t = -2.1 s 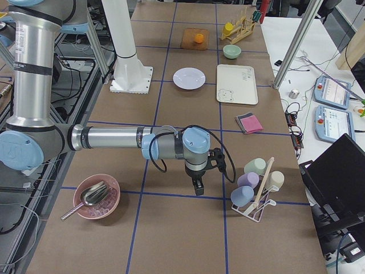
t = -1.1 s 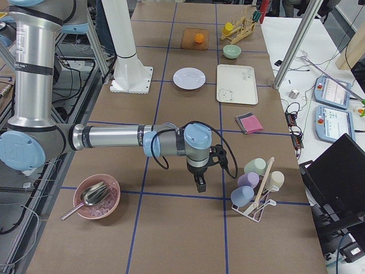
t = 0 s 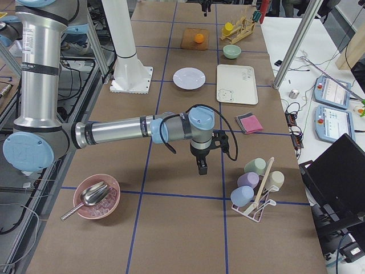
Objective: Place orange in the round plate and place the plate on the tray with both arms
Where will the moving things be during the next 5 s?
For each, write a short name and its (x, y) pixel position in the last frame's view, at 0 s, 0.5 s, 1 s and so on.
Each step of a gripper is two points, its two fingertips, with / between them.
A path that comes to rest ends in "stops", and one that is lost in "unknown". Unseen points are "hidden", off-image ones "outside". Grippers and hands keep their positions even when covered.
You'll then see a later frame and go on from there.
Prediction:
orange: (199, 38) (199, 38) (199, 38) (199, 38) (199, 38) (199, 37) (199, 40) (197, 52) (194, 69) hidden hidden
robot's left gripper: (210, 12)/(206, 17) (206, 24)/(202, 29) (202, 31)/(198, 36) (202, 34)/(199, 39) (202, 36)/(198, 42) (201, 37)/(198, 41) (203, 37)/(201, 42) (199, 51)/(198, 56) (196, 68)/(195, 74) (192, 74)/(192, 80) (194, 65)/(192, 72)
robot's right gripper: (197, 154)/(201, 173) (197, 154)/(201, 172) (197, 155)/(201, 173) (197, 155)/(200, 173) (197, 155)/(200, 173) (197, 155)/(200, 173) (198, 150)/(204, 167) (200, 140)/(206, 157) (201, 122)/(205, 137) (200, 111)/(202, 126) (199, 100)/(200, 114)

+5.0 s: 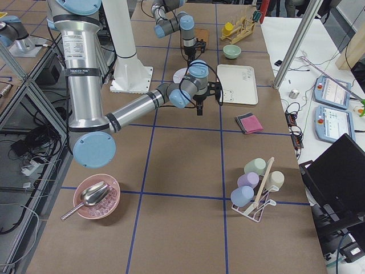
orange: hidden hidden hidden hidden (190, 77) (191, 76) (192, 76) (195, 74) (204, 69) (213, 64) (229, 68)
round white plate: (189, 78) (189, 78) (189, 78) (189, 78) (190, 78) (190, 77) (191, 77) (193, 75) (201, 69) (208, 63) (224, 66)
robot's left gripper: (194, 64)/(192, 72) (206, 39)/(202, 46) (216, 14)/(211, 21) outside outside outside outside outside outside outside outside
robot's right gripper: (200, 100)/(200, 114) (199, 84)/(196, 97) (193, 74)/(187, 86) (187, 69)/(180, 81) (181, 75)/(175, 87) (183, 80)/(178, 90) (188, 82)/(183, 90) (189, 83)/(187, 85) (193, 75)/(193, 77) (203, 69)/(202, 70) (220, 73)/(219, 74)

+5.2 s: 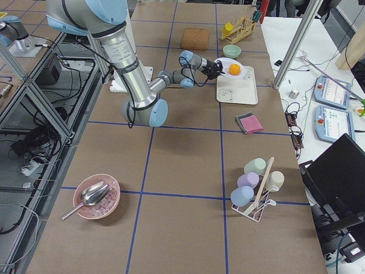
orange: (234, 70) (235, 73) (236, 76) stops
round white plate: (230, 68) (231, 72) (231, 76) (232, 79) stops
robot's right gripper: (224, 74)/(224, 75) (229, 80)/(228, 81) (226, 78)/(222, 86) (226, 79)/(224, 91) (228, 107)/(232, 122) (210, 152)/(220, 169) (192, 172)/(201, 189) (187, 175)/(197, 193) stops

